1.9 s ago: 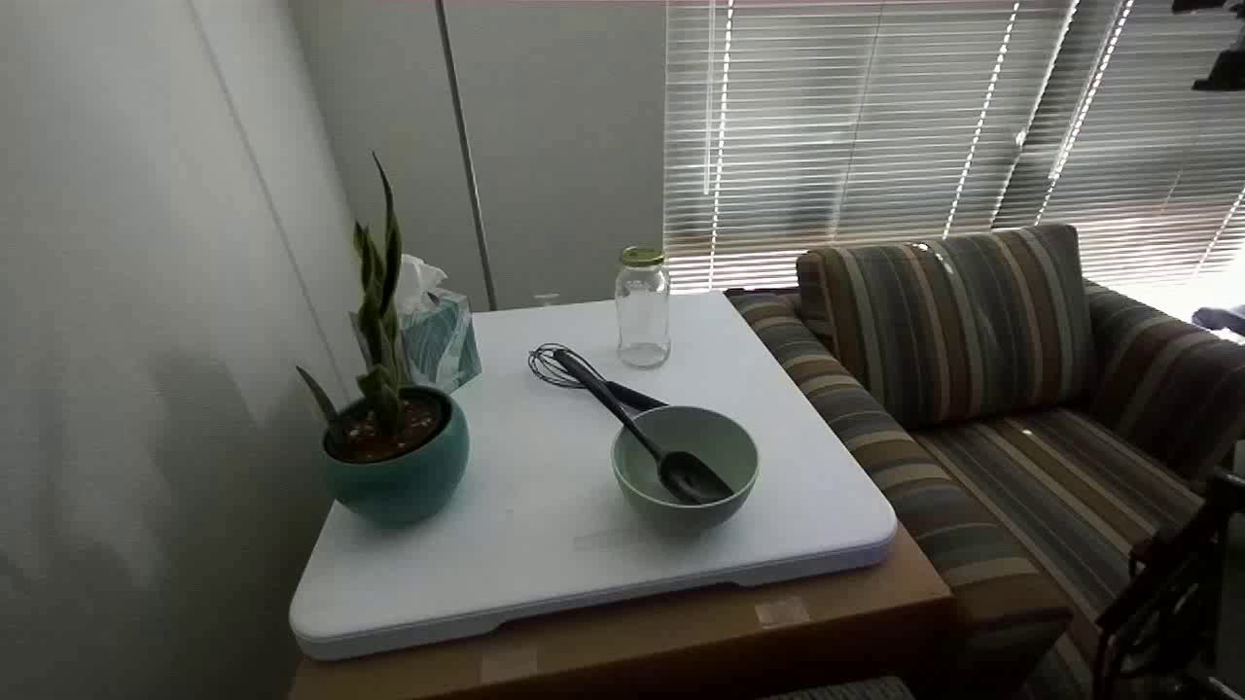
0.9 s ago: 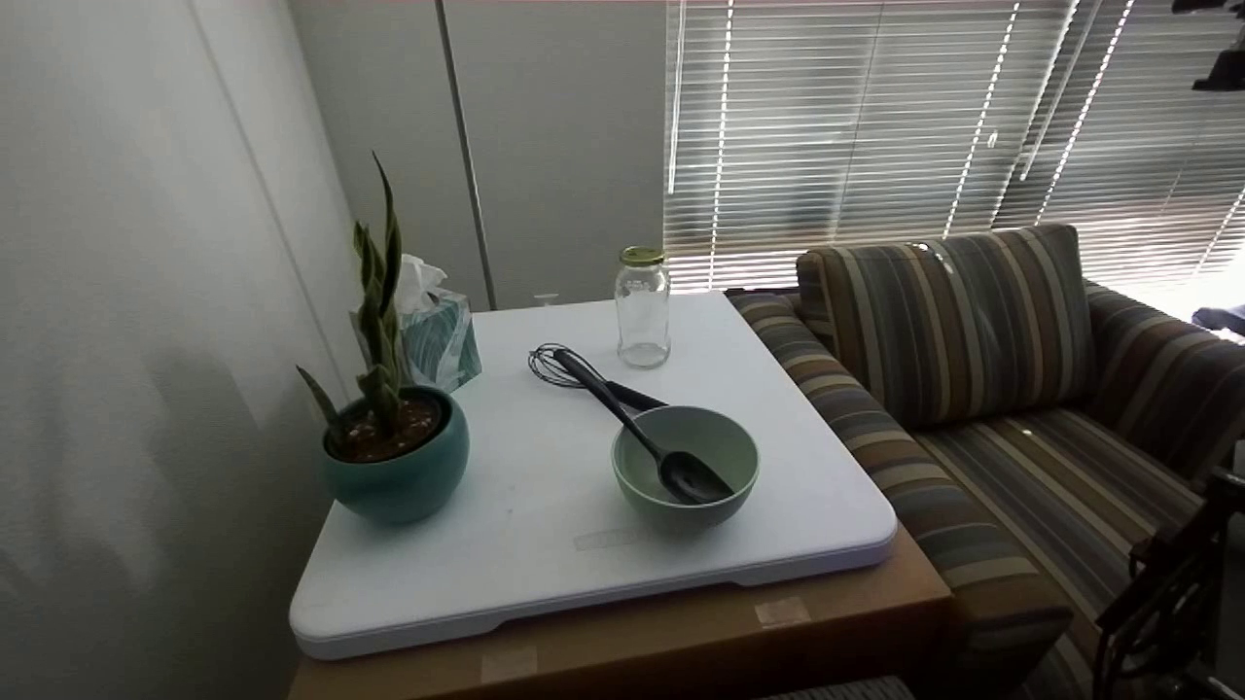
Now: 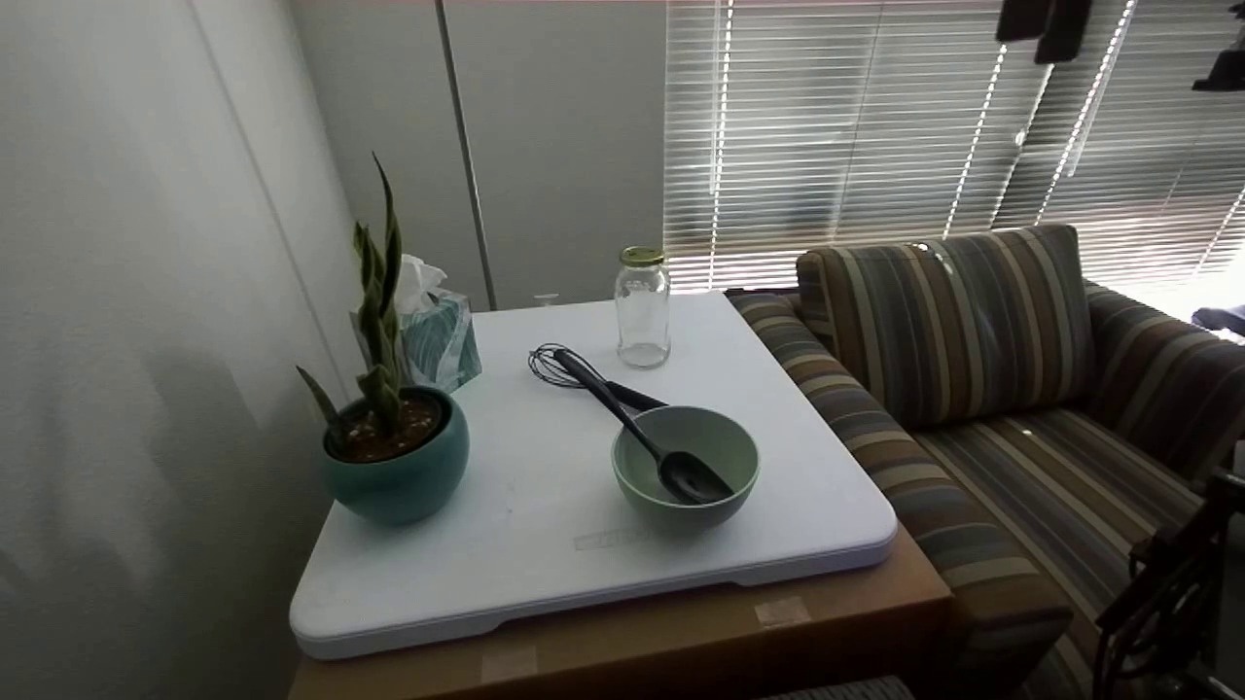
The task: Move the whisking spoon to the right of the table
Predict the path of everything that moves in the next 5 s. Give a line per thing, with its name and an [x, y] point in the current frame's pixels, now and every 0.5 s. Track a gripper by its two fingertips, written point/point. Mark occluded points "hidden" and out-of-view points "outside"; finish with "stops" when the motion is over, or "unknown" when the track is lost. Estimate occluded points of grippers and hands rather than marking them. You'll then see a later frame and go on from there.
gripper: [1048, 55]/[1018, 34] [974, 82]/[939, 72] [878, 93]/[845, 90] [839, 140]/[808, 148] [818, 135]/[780, 140] [803, 140]/[746, 145] [830, 209]/[760, 216] [813, 286]/[740, 295] [805, 287]/[734, 296] [774, 305]/[711, 313] [718, 317]/[665, 327]

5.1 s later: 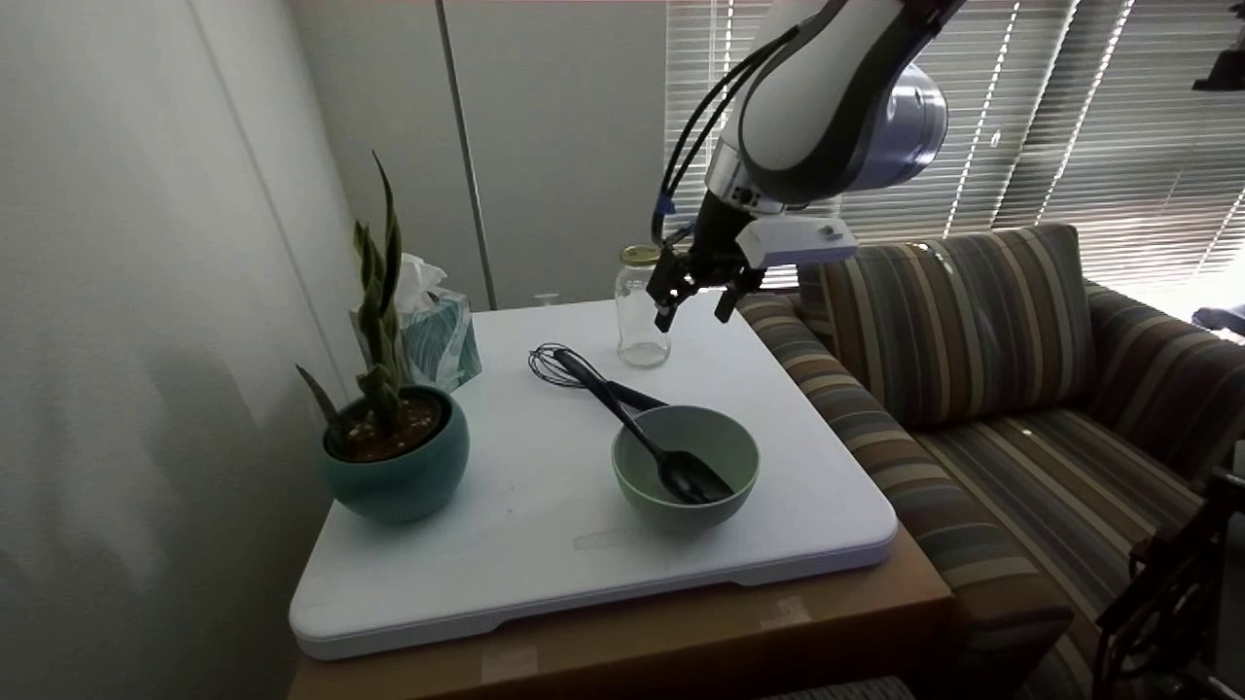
black wire whisk: [593, 379] [593, 379] [593, 379] [593, 379] [593, 379] [593, 379] [596, 378] [600, 376] [601, 375] [588, 363] [565, 334]
gripper: [716, 316]/[663, 326] [714, 332]/[662, 346] [687, 352]/[643, 381] [668, 335]/[630, 372] [662, 350]/[625, 388] [650, 360]/[613, 399] [643, 373]/[612, 407] [632, 385]/[619, 399] [630, 386]/[620, 397] [613, 371]/[603, 382] [588, 346]/[578, 356]

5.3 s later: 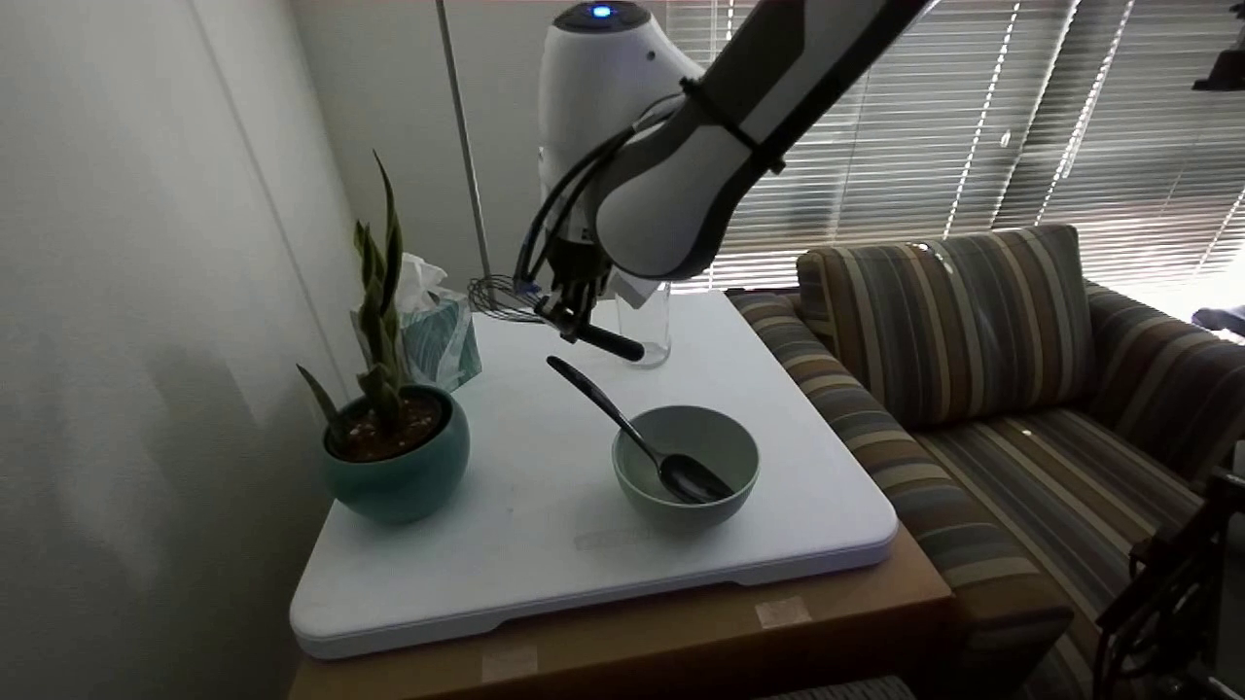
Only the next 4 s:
black wire whisk: [551, 317] [555, 245] [634, 214] [742, 256] [762, 331] [753, 373] [746, 384] [742, 388] [738, 392]
gripper: [577, 325]/[567, 337] [566, 251]/[555, 262] [651, 215]/[634, 222] [763, 270]/[744, 272] [779, 351]/[761, 350] [767, 397]/[751, 398] [767, 388]/[733, 392] [760, 328]/[702, 333] [754, 243]/[686, 248]

